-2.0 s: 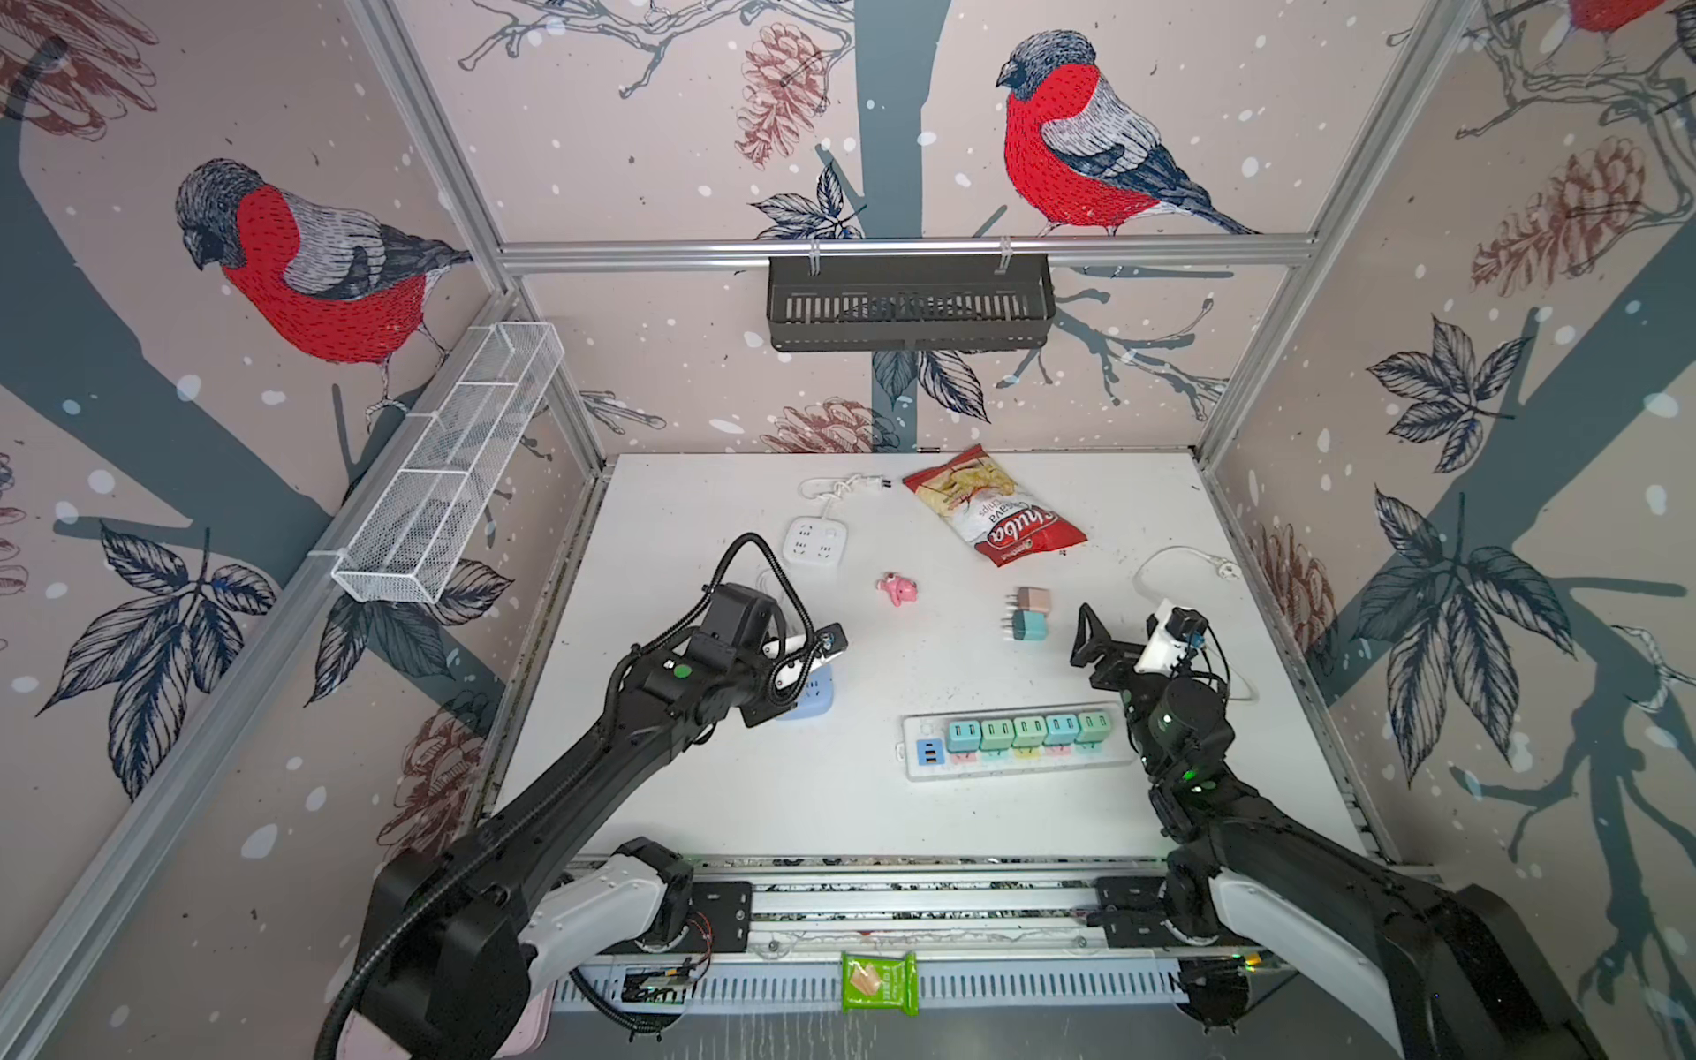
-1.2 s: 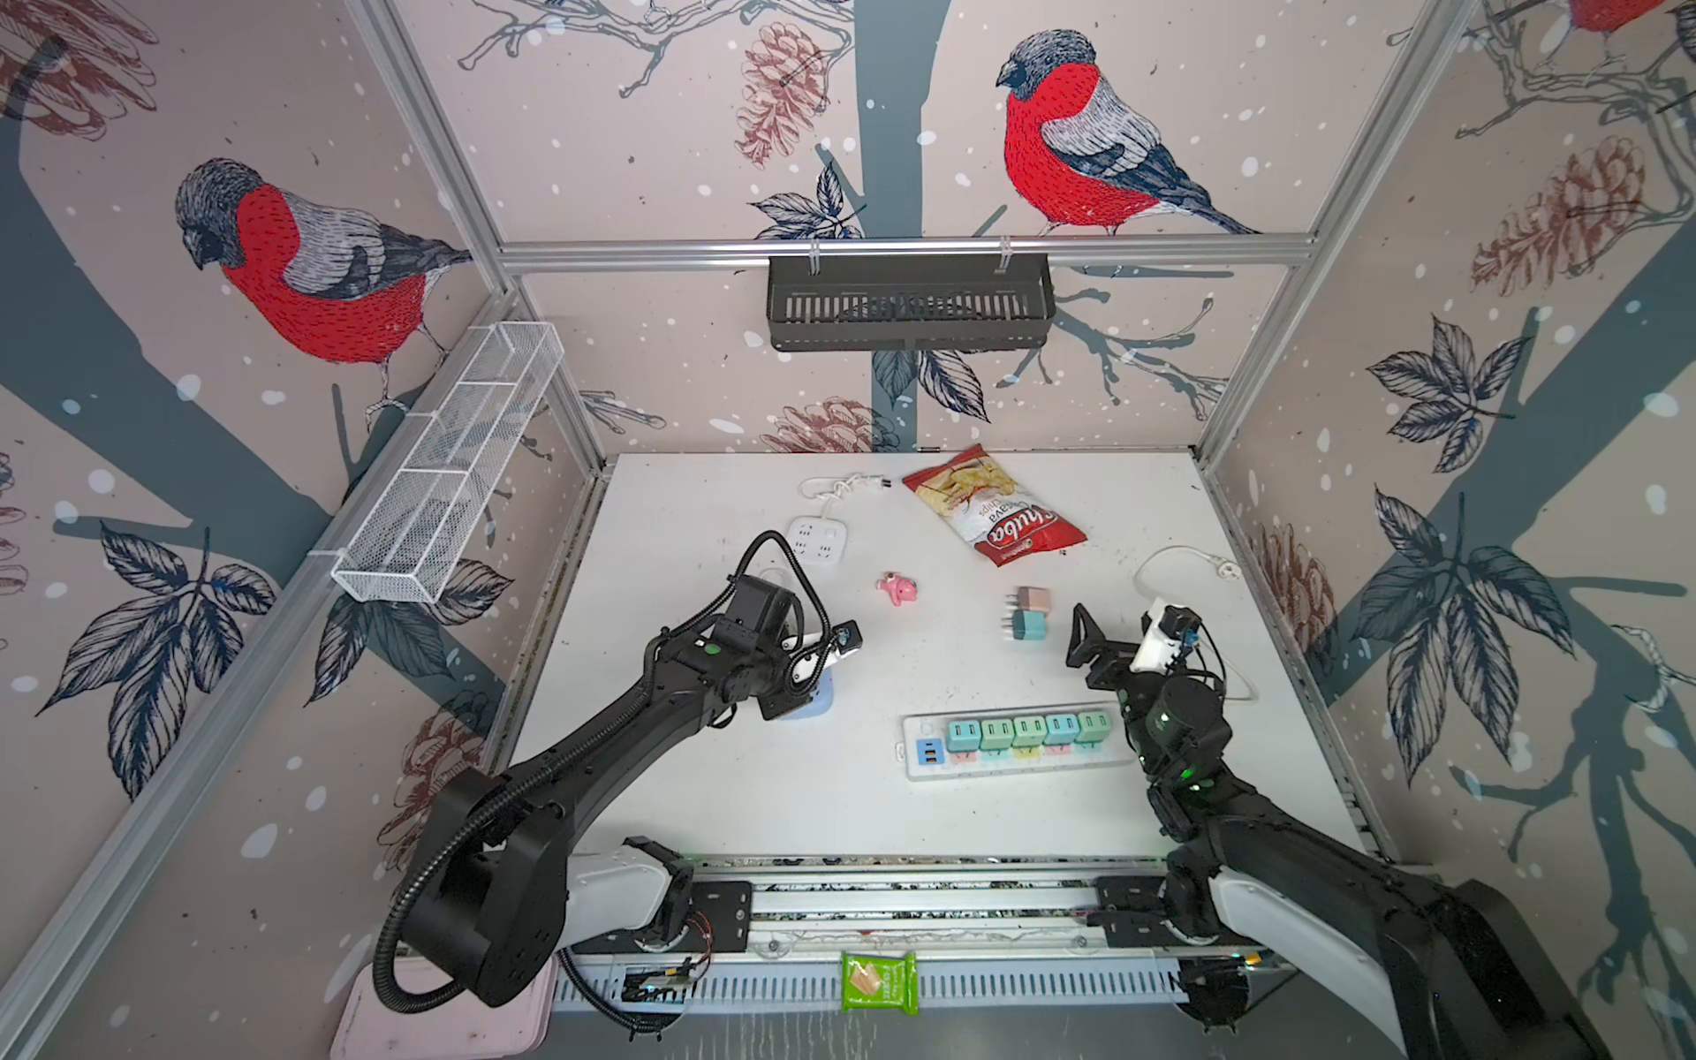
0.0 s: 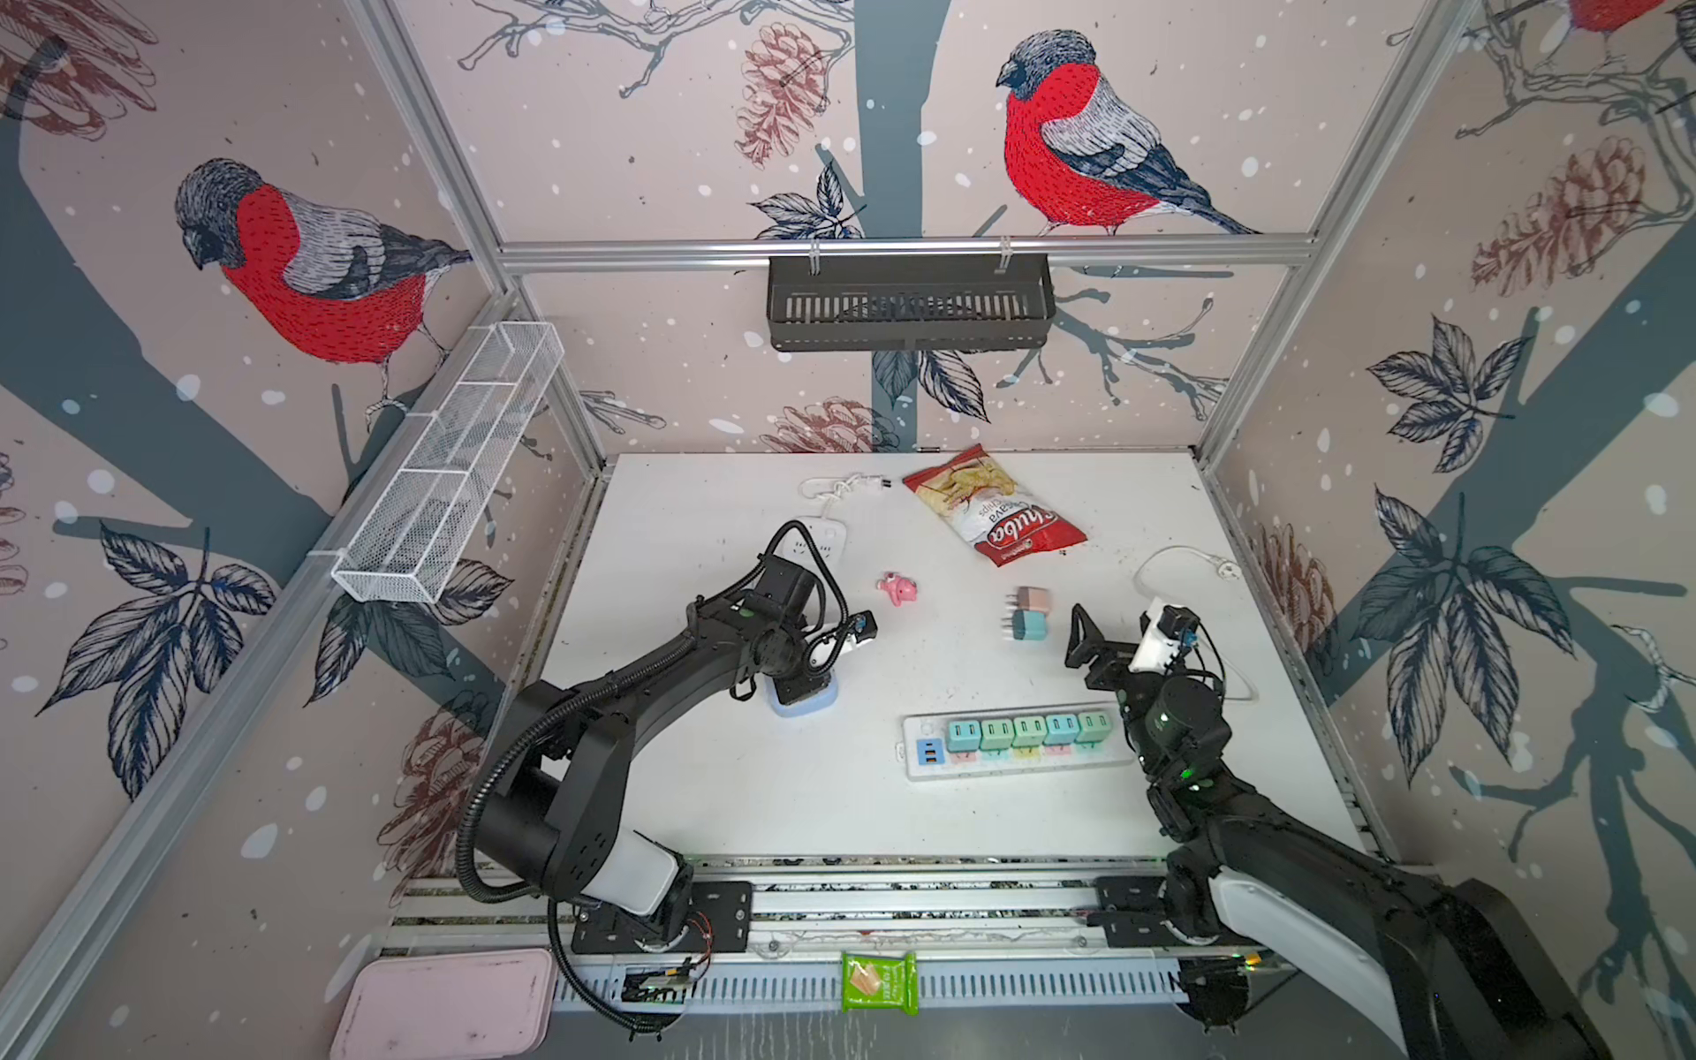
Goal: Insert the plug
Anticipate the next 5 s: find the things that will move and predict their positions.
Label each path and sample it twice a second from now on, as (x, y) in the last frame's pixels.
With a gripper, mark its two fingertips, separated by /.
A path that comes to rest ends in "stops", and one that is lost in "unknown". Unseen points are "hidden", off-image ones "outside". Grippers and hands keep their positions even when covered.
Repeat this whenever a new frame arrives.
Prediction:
robot's left gripper: (819, 663)/(825, 681) (826, 659)/(831, 676) (809, 613)/(838, 672) (736, 586)/(803, 589) (667, 636)/(725, 605) stops
robot's right gripper: (1076, 607)/(1141, 615) (1076, 608)/(1141, 615) (1075, 607)/(1140, 614) (1076, 589)/(1142, 600) (1034, 570)/(1095, 584) (991, 613)/(1048, 621) (929, 613)/(981, 611) (944, 622)/(1004, 615) (978, 635)/(1036, 632) (953, 618)/(1003, 616) (962, 609)/(991, 607)

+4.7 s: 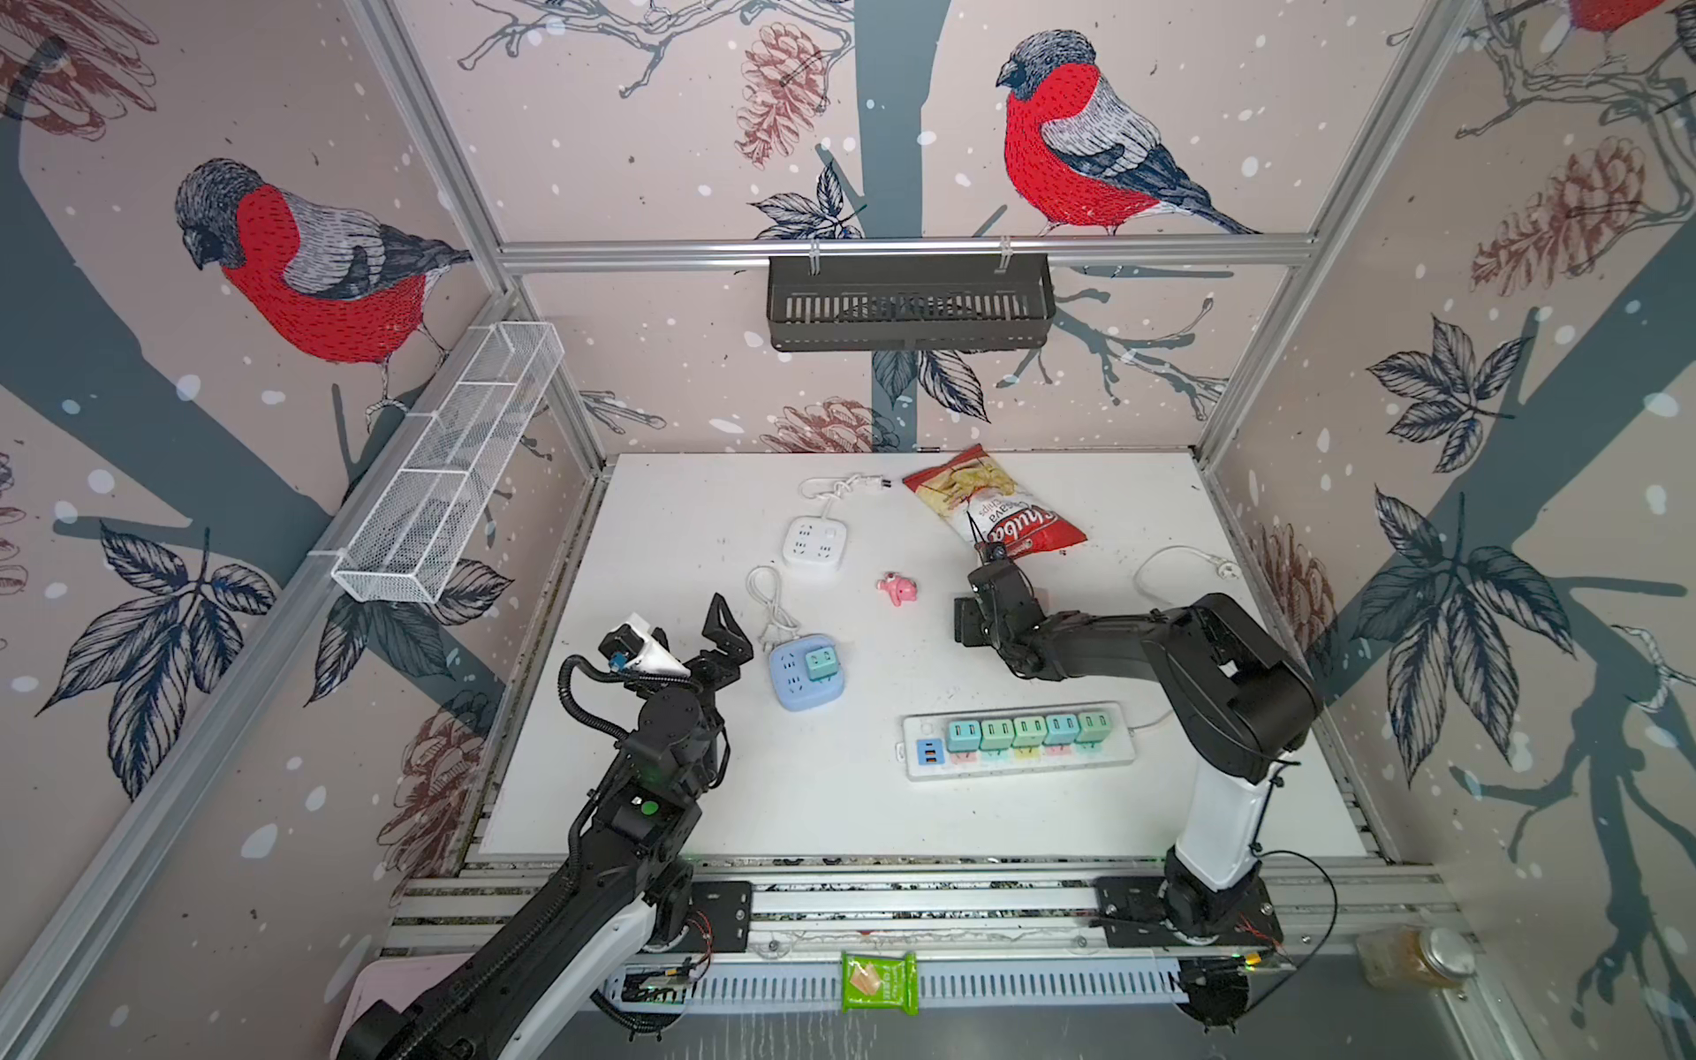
teal plug: hidden hidden hidden (996, 649) (995, 657) (992, 666) (987, 667) (980, 660) (971, 660) (967, 661) (946, 653)
robot's left gripper: (660, 630)/(717, 597) (664, 627)/(721, 595) (742, 583)/(782, 580) (834, 588)/(864, 603) (908, 607)/(928, 628) (962, 640)/(976, 661) (975, 651)/(986, 673) stops
robot's right gripper: (956, 612)/(997, 610) (963, 610)/(989, 608) (969, 621)/(996, 616) (970, 643)/(997, 629) (967, 671)/(993, 649) (967, 672)/(994, 648) (961, 670)/(987, 646) (956, 666)/(983, 642) (957, 658)/(984, 636) (951, 664)/(976, 640) (958, 682)/(1021, 627)

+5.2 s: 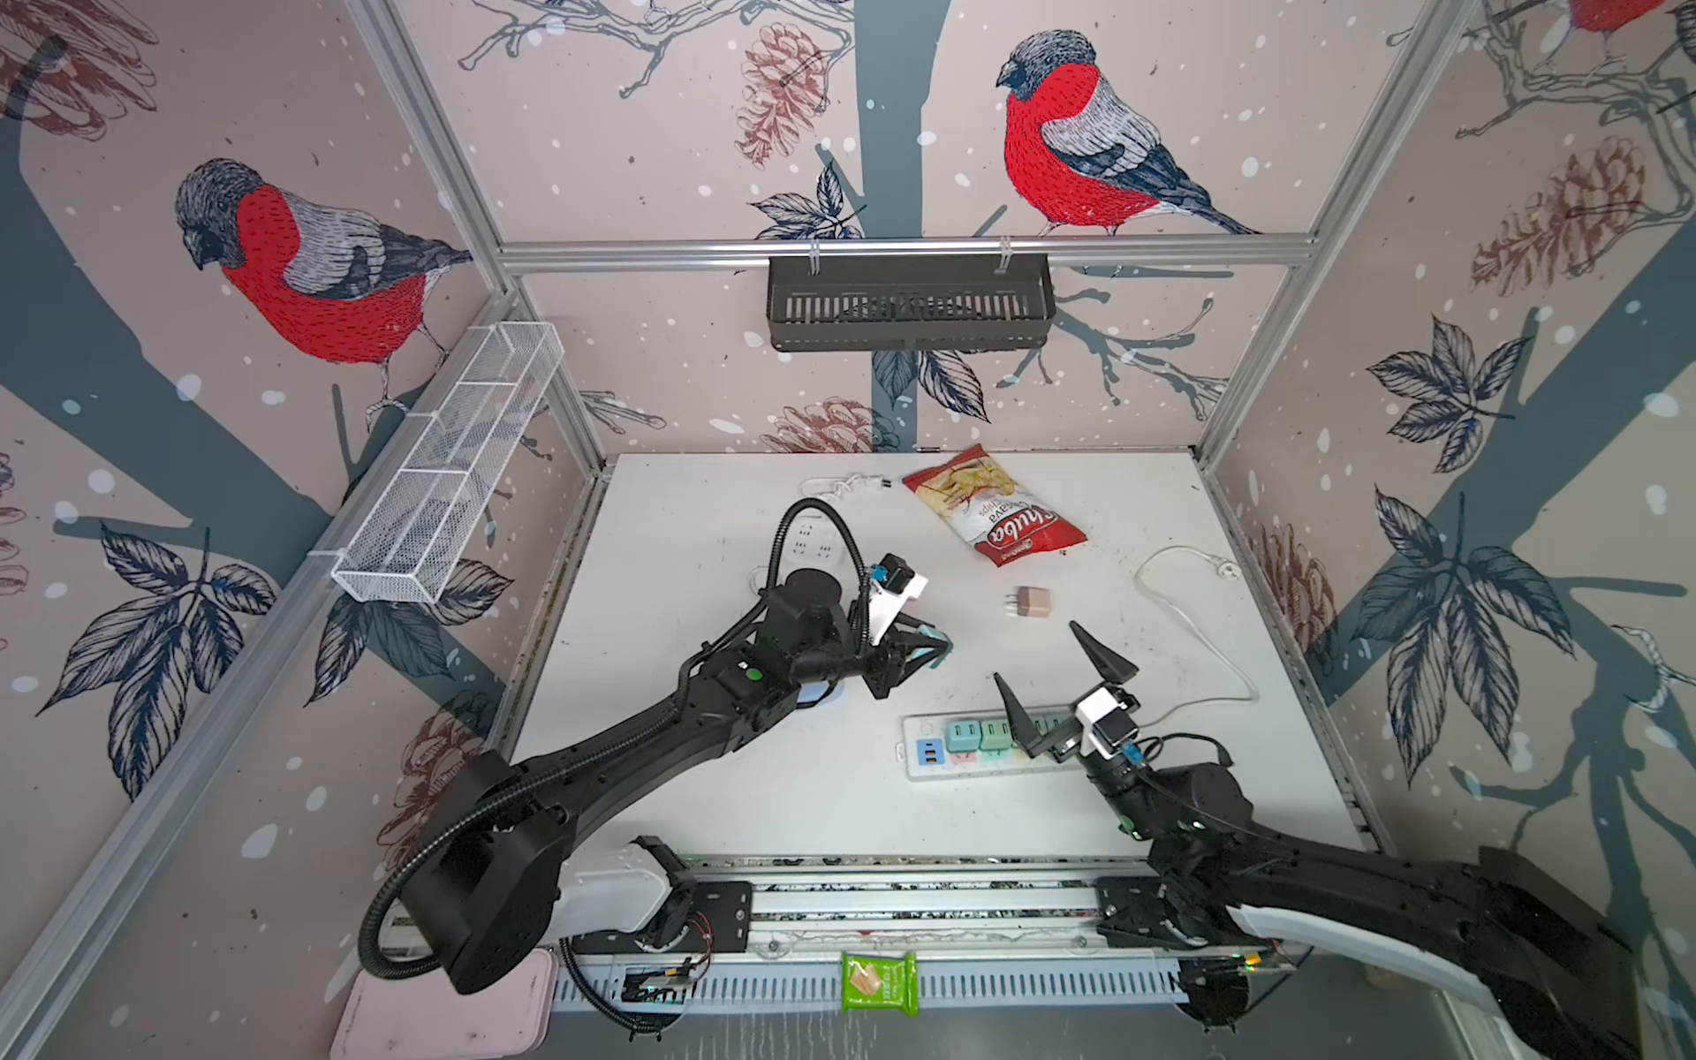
teal plug: (928, 644) (901, 596) hidden hidden hidden hidden hidden hidden hidden hidden hidden
robot's left gripper: (933, 630)/(945, 645) (894, 501)/(912, 517) (738, 540)/(753, 557) (747, 610)/(755, 630) (762, 636)/(769, 656) (789, 650)/(796, 669) (793, 657)/(799, 676) stops
robot's right gripper: (997, 674)/(1069, 624) (1083, 608)/(1158, 597) stops

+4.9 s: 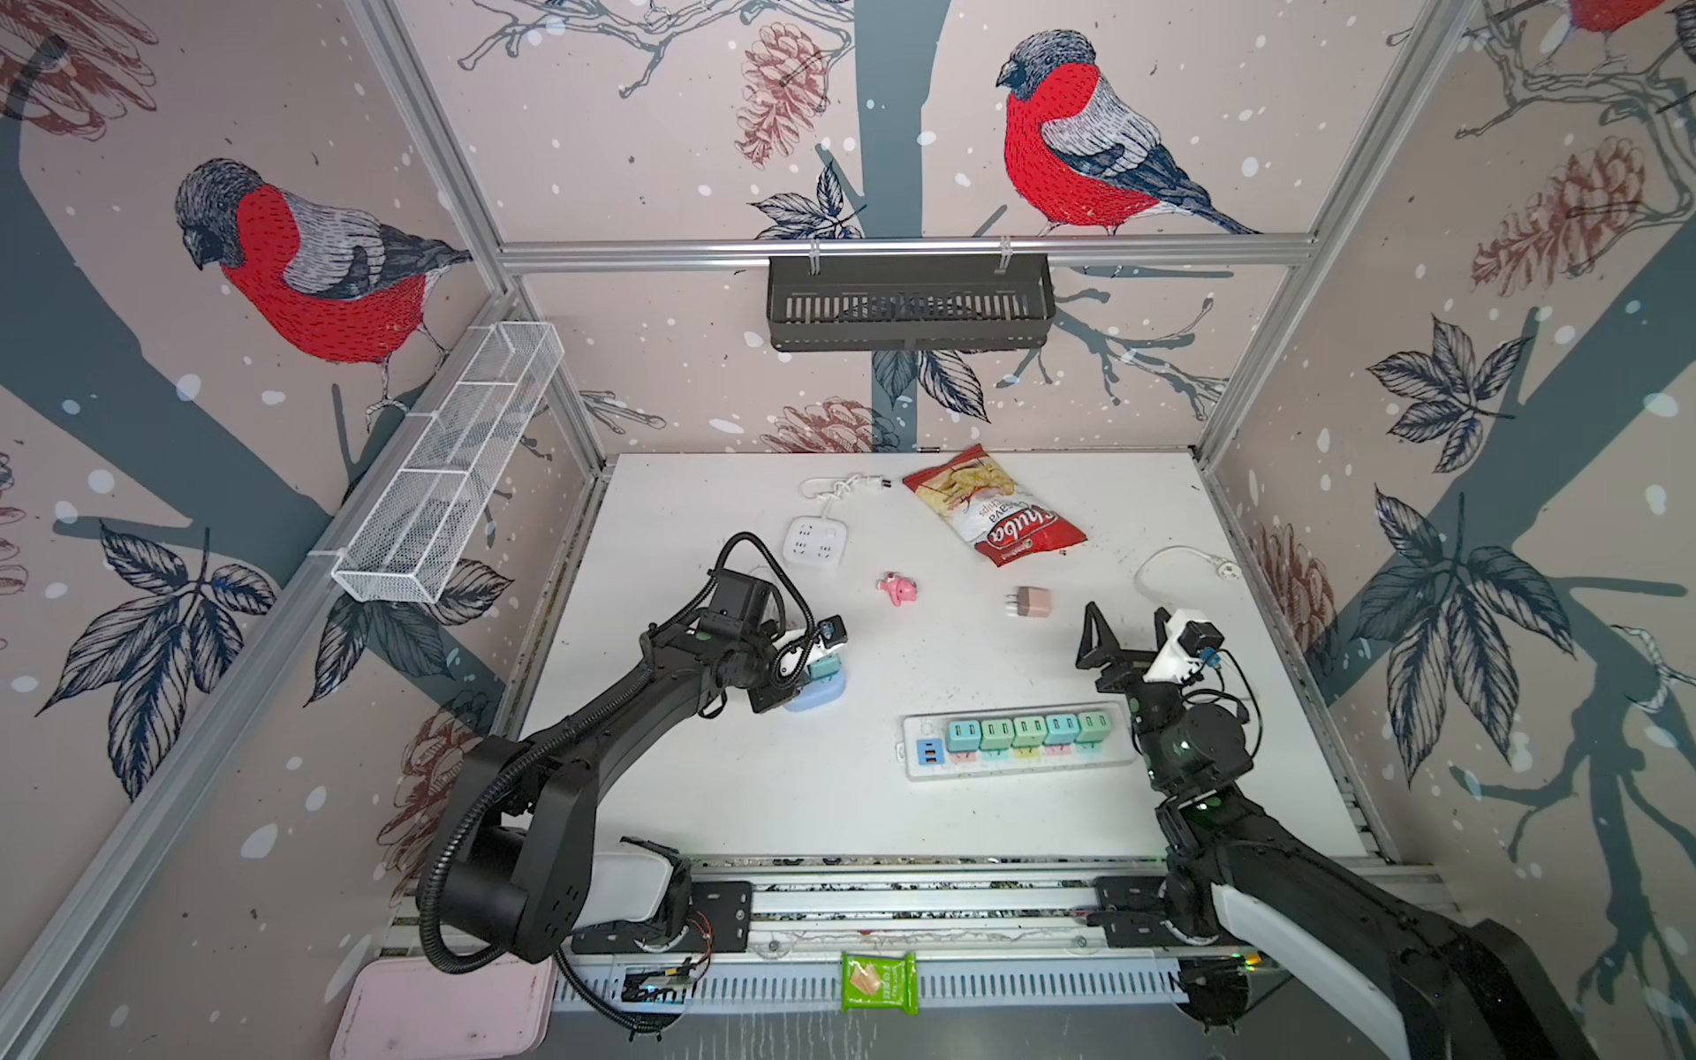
blue square power socket: (811, 673) (811, 673) (808, 673) (816, 715) stops
mint green plug: (824, 660) (824, 660) (822, 660) (830, 702) stops
robot's left gripper: (802, 662)/(808, 681) (802, 662)/(808, 680) (801, 662)/(807, 679) (809, 702)/(814, 721) (814, 710)/(819, 732) (795, 623)/(827, 692) (695, 478)/(770, 485) (733, 468)/(793, 464) (760, 514)/(814, 516) (780, 523)/(833, 524) (775, 540)/(826, 538)

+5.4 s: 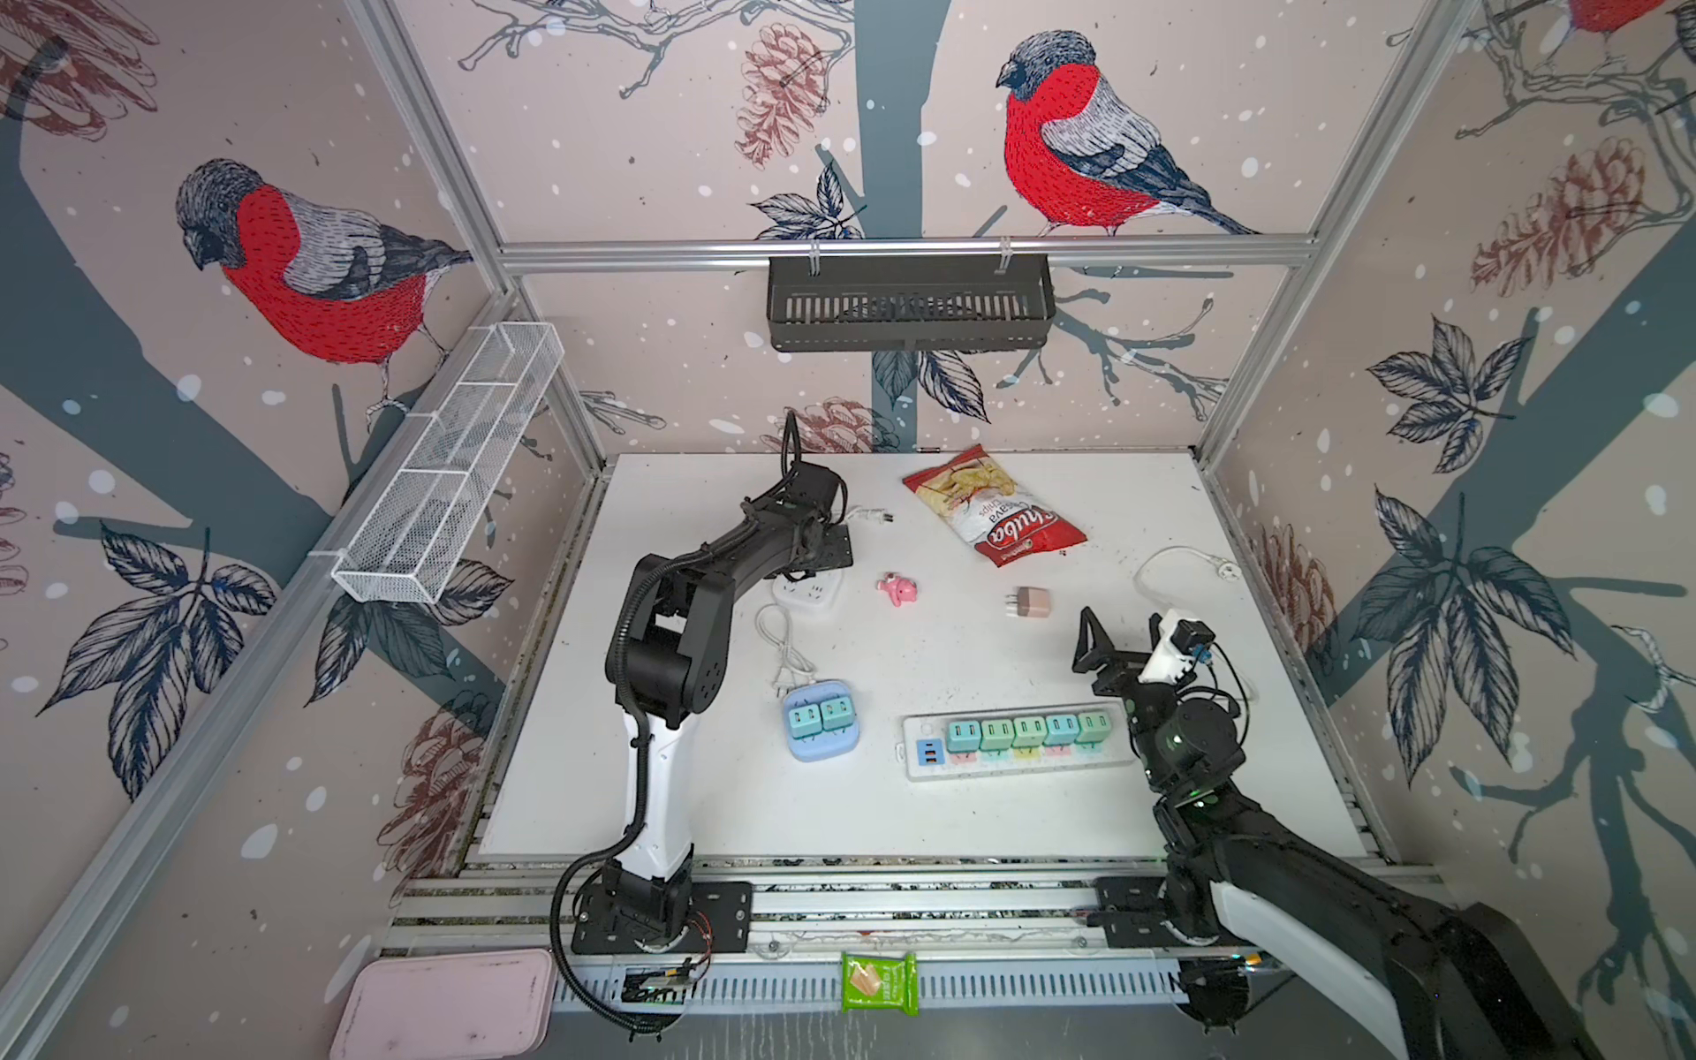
white square power socket: (808, 580) (837, 591) (837, 589) (837, 588) (845, 607) (864, 624) (877, 628) stops
robot's left gripper: (780, 562)/(836, 553) (805, 576)/(860, 560) (819, 551)/(874, 532) (807, 540)/(862, 530) (817, 576)/(869, 568) (840, 610)/(895, 599) (741, 610)/(805, 595) (703, 618)/(765, 607) (712, 611)/(775, 601) stops
robot's right gripper: (1086, 610)/(1151, 616) (1086, 610)/(1151, 616) (1085, 610)/(1151, 616) (1085, 610)/(1151, 616) (1088, 609)/(1153, 617) (1107, 579)/(1168, 604) (1049, 581)/(1102, 603) (1001, 601)/(1053, 620) (985, 593)/(1037, 611) (982, 588)/(1035, 598) (999, 589)/(1030, 593)

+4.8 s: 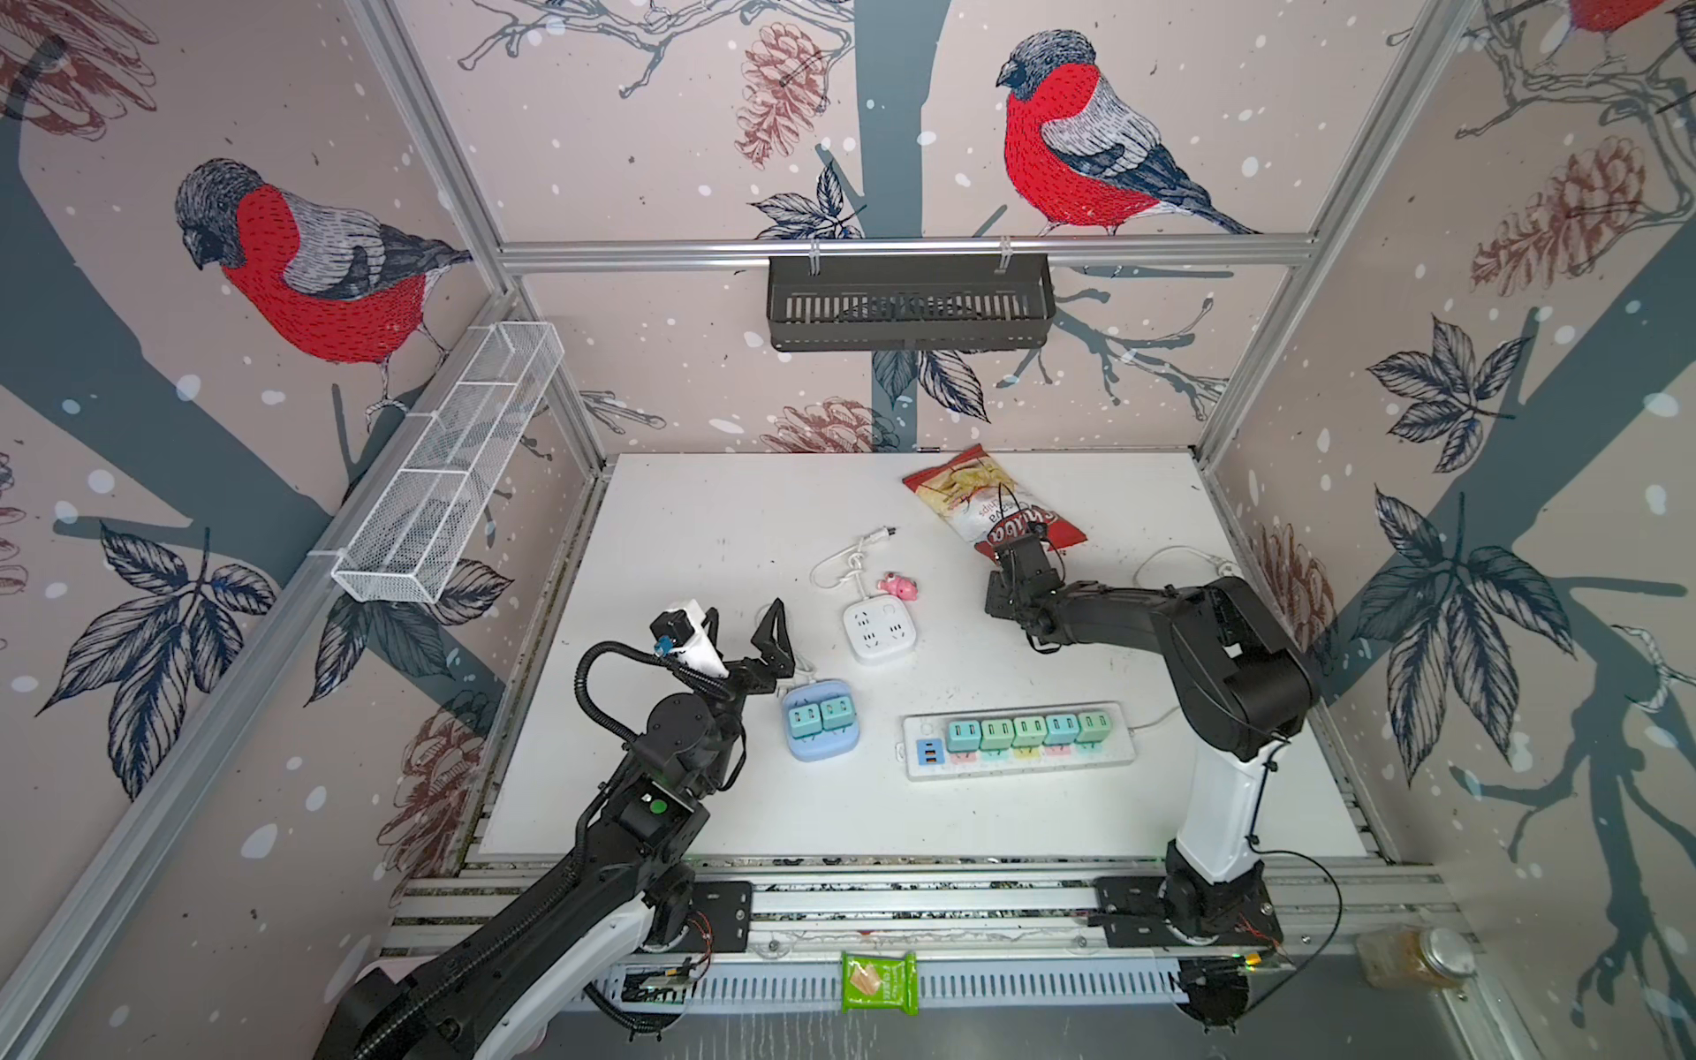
dusty pink plug: hidden hidden hidden (988, 599) (973, 614) (949, 634) (935, 636) (925, 636) (925, 636) hidden hidden
robot's left gripper: (714, 610)/(777, 601) (714, 609)/(776, 601) (717, 606)/(780, 597) (734, 600)/(796, 598) (831, 597)/(877, 626) (895, 607)/(928, 647) (912, 616)/(941, 650) (927, 626)/(941, 644) (932, 630)/(942, 644) (890, 619)/(904, 631) (863, 593)/(880, 608)
robot's right gripper: (996, 589)/(1038, 595) (1003, 591)/(1026, 594) (1002, 599)/(1029, 599) (969, 602)/(997, 592) (957, 621)/(982, 598) (925, 652)/(944, 623) (919, 650)/(939, 621) (907, 650)/(927, 621) (899, 665)/(945, 607) (938, 666)/(998, 613) (1042, 605)/(1115, 587)

